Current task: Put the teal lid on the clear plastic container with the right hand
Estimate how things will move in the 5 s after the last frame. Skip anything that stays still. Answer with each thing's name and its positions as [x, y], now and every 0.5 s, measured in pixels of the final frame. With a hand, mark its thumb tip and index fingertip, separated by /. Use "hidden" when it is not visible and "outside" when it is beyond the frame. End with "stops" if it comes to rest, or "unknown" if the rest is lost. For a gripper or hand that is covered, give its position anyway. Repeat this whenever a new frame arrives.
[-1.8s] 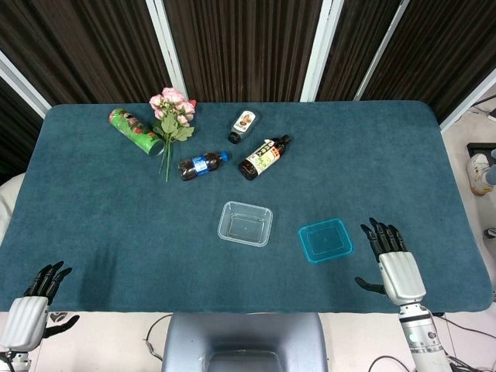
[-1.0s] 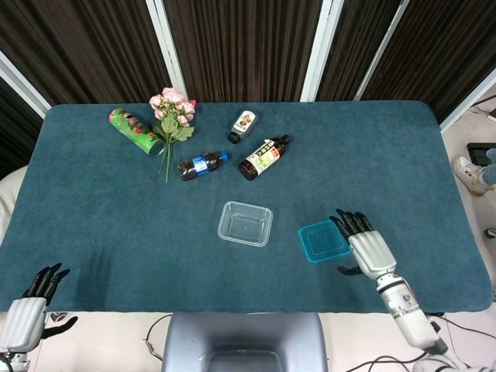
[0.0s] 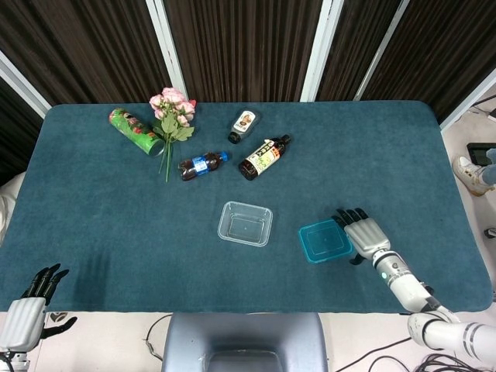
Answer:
teal plastic lid: [325, 240] [325, 240] [325, 240] [325, 240] [326, 241] [326, 240] [324, 235] [300, 227] [274, 222] [260, 220] [250, 220]
right robot hand: [350, 261]/[332, 217] [344, 263]/[323, 218] [337, 263]/[314, 220] [332, 264]/[308, 221] [330, 264]/[308, 223] [329, 262]/[309, 221] [325, 258]/[309, 214] [296, 251]/[288, 203] [266, 247]/[265, 197] [252, 244]/[253, 195] [242, 243]/[243, 195]

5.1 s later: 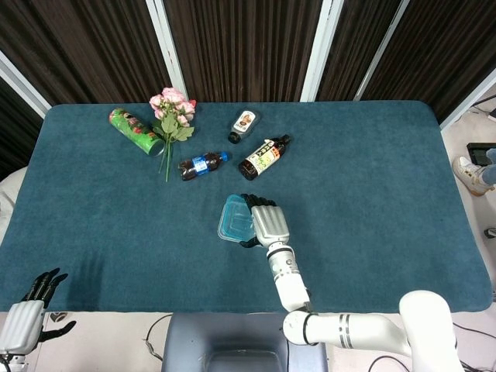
right robot hand: [240, 243]/[242, 195] [236, 243]/[239, 195] [237, 243]/[239, 196] [239, 242]/[240, 194] [240, 242]/[242, 195] [239, 243]/[239, 194] [238, 246]/[236, 195] [239, 236]/[235, 200] [240, 232]/[235, 204] [241, 232]/[236, 206] [240, 234]/[235, 211]

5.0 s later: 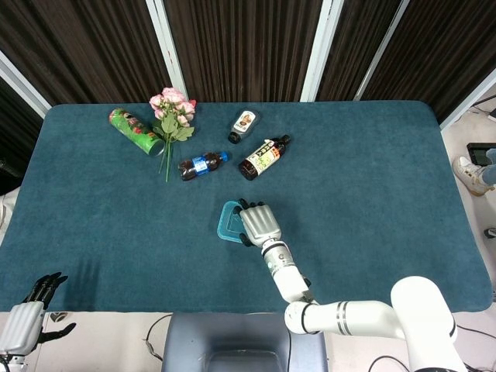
right robot hand: [240, 234]/[235, 211] [242, 229]/[236, 211] [241, 235]/[235, 212] [240, 246]/[231, 219] [238, 255]/[225, 229] [235, 261]/[220, 236] [235, 264]/[219, 239] [236, 264]/[221, 240] [241, 267]/[226, 241] [256, 267]/[240, 243] [257, 266]/[242, 242]

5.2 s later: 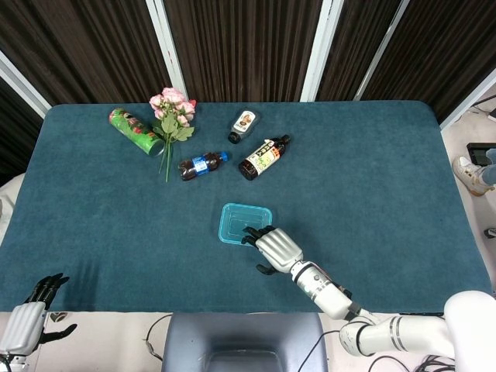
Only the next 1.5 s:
right robot hand: [257, 266]/[243, 242] [257, 266]/[243, 241] [269, 256]/[254, 221] [341, 264]/[342, 217]

